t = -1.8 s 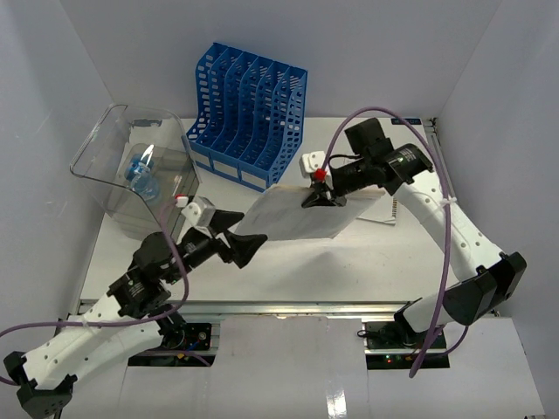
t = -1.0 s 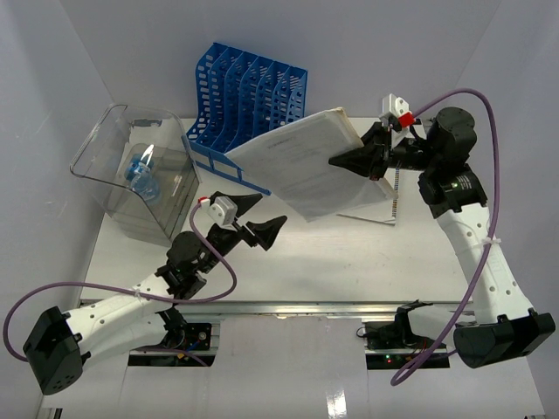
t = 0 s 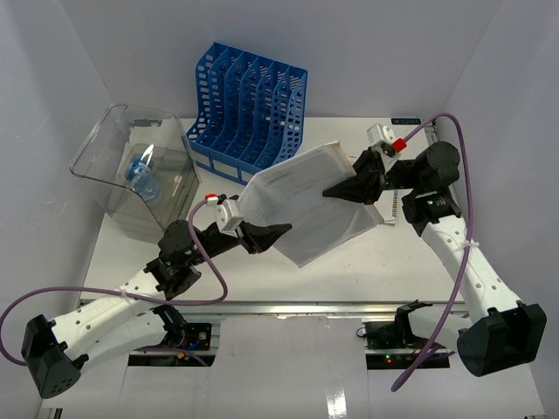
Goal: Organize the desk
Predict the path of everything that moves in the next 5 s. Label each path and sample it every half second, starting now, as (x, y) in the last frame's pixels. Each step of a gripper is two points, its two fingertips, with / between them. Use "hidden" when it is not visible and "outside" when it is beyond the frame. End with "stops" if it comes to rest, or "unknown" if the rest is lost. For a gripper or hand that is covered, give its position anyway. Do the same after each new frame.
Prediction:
white document folder: (309, 203) (289, 183) (270, 162) (253, 103) (246, 92) (239, 85) (233, 78) (237, 84) (239, 96) (239, 104) (238, 105)
robot's left gripper: (285, 209)/(292, 225) (281, 219)/(281, 219) (255, 196)/(255, 196) (245, 117)/(245, 117) (222, 80)/(222, 80) (233, 88)/(233, 88) (224, 87)/(224, 87) (233, 94)/(233, 94) (230, 102)/(239, 106) (204, 102)/(231, 112) (203, 176)/(225, 185)
robot's right gripper: (321, 191)/(321, 190) (315, 199)/(314, 184) (320, 187)/(335, 160) (337, 209)/(355, 189) (336, 210)/(352, 188) (336, 210)/(352, 188) (336, 210)/(353, 188) (336, 211)/(352, 189) (336, 211)/(352, 190) (354, 198)/(377, 191) (390, 176)/(415, 185)

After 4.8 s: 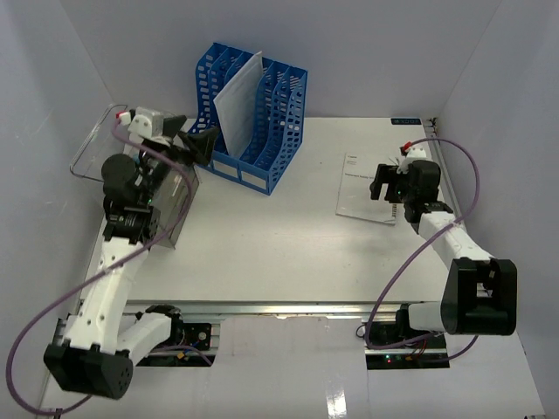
white spiral-bound booklet: (368, 189) (367, 189) (367, 189) (363, 199) (357, 213) (348, 227) (345, 233) (323, 227) (280, 179) (253, 122) (234, 96)
robot's left gripper: (187, 116)/(217, 127) (219, 209)/(236, 213) (229, 231)/(242, 231) (260, 242)/(271, 240) (297, 228)/(312, 230) (308, 227)/(326, 232) (327, 222)/(330, 223) (315, 222)/(315, 222) (276, 183)/(276, 183) (239, 116)/(239, 116) (226, 94)/(226, 94)
robot's right gripper: (372, 186)/(398, 187) (386, 176)/(410, 185) (384, 182)/(397, 187) (390, 190)/(391, 191) (377, 202)/(378, 202) (367, 213)/(367, 213) (361, 219)/(361, 219) (360, 221)/(360, 211) (361, 240)/(372, 218) (360, 240)/(370, 216) (357, 241)/(366, 217)

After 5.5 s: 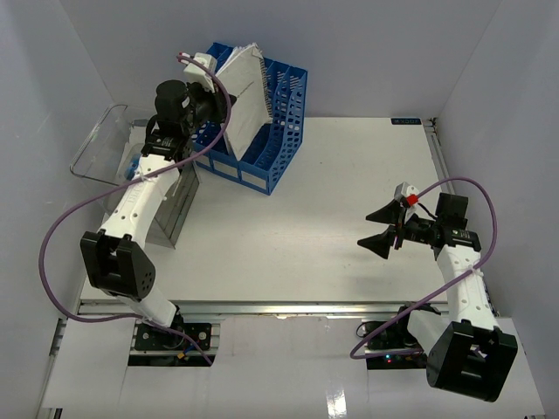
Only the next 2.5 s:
white spiral-bound booklet: (244, 100) (247, 104) (253, 114) (253, 121) (252, 128) (252, 134)
robot's left gripper: (235, 97)/(235, 97) (240, 98)/(240, 98) (248, 110)/(248, 111) (244, 131)/(255, 135) (217, 105)/(244, 116) (201, 203)/(226, 218)
robot's right gripper: (357, 240)/(365, 217) (357, 240)/(365, 217) (357, 240)/(365, 218) (357, 240)/(366, 218) (358, 241)/(369, 220) (367, 233)/(383, 216)

